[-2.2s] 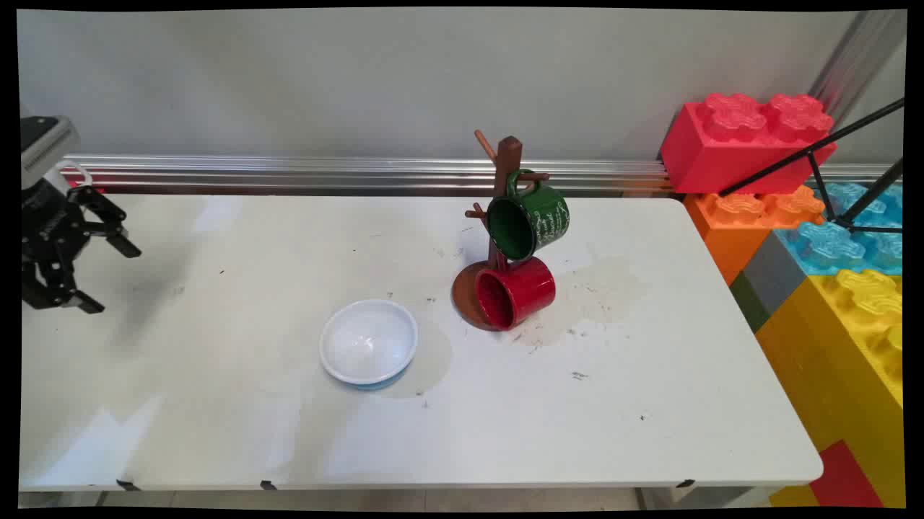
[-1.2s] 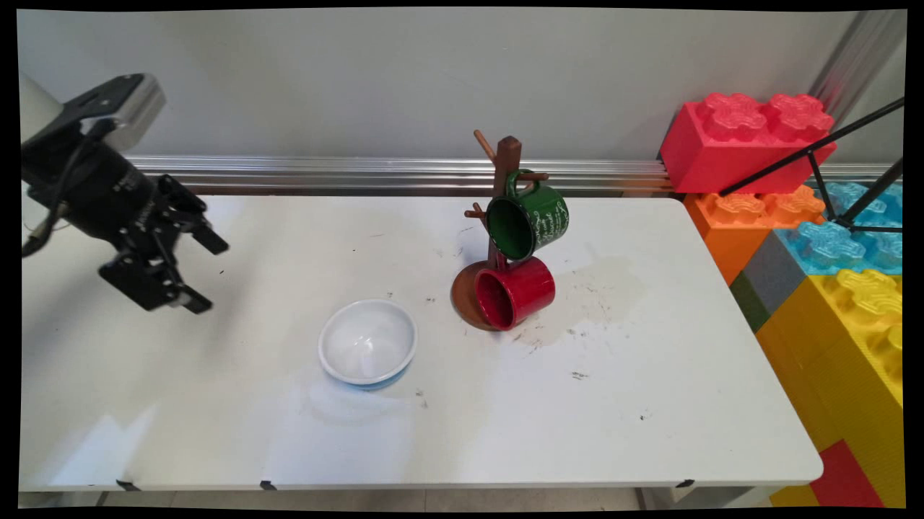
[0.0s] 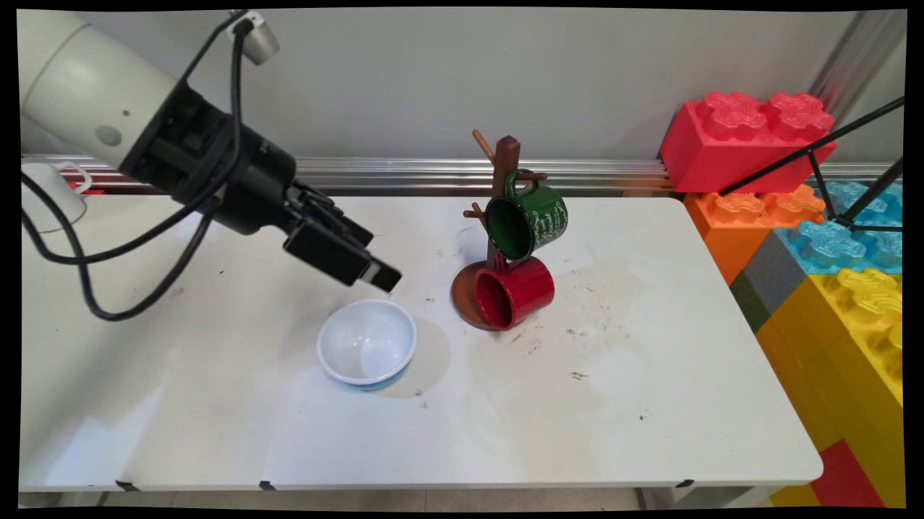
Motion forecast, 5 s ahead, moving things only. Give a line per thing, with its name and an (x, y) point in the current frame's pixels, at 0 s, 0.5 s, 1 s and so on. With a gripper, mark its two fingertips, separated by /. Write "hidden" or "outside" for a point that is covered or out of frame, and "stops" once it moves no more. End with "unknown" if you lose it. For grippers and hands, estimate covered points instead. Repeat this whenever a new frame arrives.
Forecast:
robot gripper: (397, 283)/(370, 239) (436, 244)/(403, 230) (453, 222)/(411, 221) (465, 216)/(423, 220) (487, 222)/(443, 225) (508, 229)/(464, 231) (526, 235)/(481, 240) (537, 236)/(490, 245) (545, 230)/(499, 241) (555, 220)/(509, 236) (566, 215)/(518, 234)

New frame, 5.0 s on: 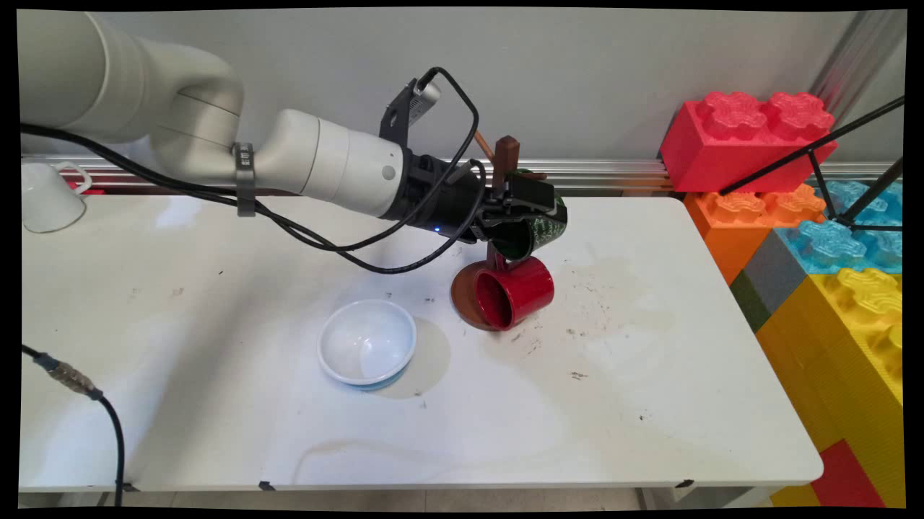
green mug: (528, 219) (528, 219) (528, 219) (528, 219) (525, 219) (527, 219) (535, 213) (542, 211) (549, 209) (551, 215) (553, 221)
robot gripper: (566, 215)/(518, 234) (570, 215)/(523, 234) (569, 216)/(526, 233) (549, 221)/(535, 226) (539, 222)/(531, 225) (540, 221)/(533, 225) (549, 211)/(541, 217) (559, 208)/(550, 215) (569, 205)/(559, 212) (570, 212)/(560, 219) (572, 220)/(562, 226)

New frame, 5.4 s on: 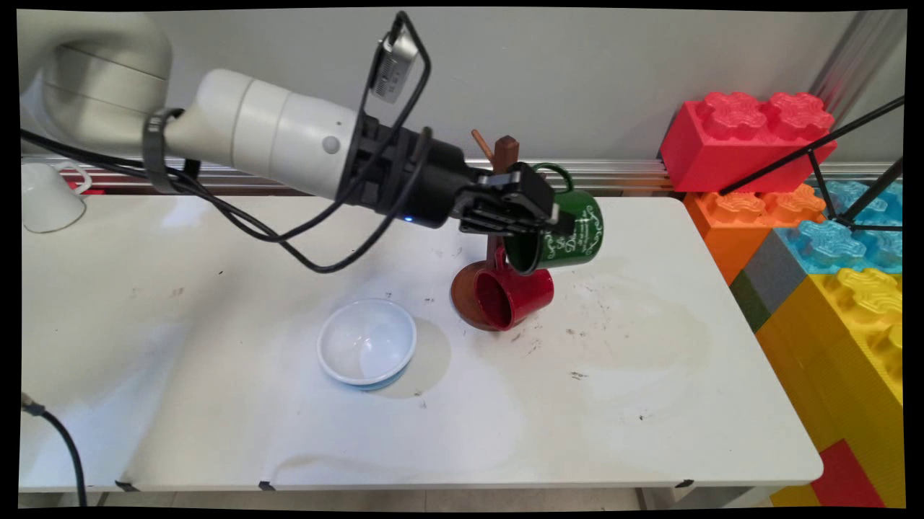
green mug: (554, 226) (517, 227) (454, 221) (395, 202) (360, 181) (346, 180) (339, 196) (346, 218) (353, 235) (359, 246) (365, 254)
robot gripper: (573, 226)/(563, 232) (531, 232)/(522, 236) (461, 231)/(455, 232) (397, 221)/(394, 216) (353, 205)/(355, 200) (333, 202)/(338, 197) (327, 218)/(331, 212) (333, 238)/(337, 233) (341, 255)/(344, 249) (348, 266)/(351, 260) (353, 274)/(356, 268)

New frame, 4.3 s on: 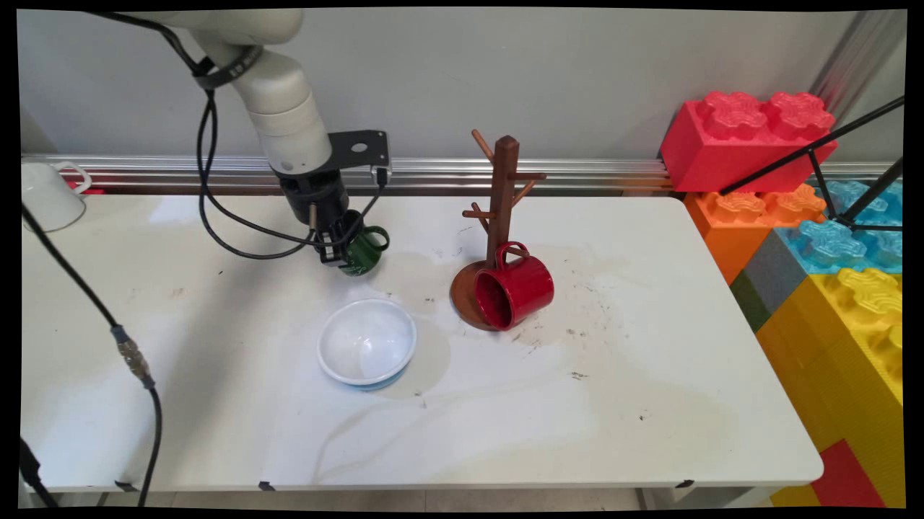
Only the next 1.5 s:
green mug: (358, 244) (362, 251) (369, 258) (371, 262)
robot gripper: (346, 264)/(349, 258) (351, 271)/(354, 265) (358, 278)/(361, 272) (361, 281)/(364, 275)

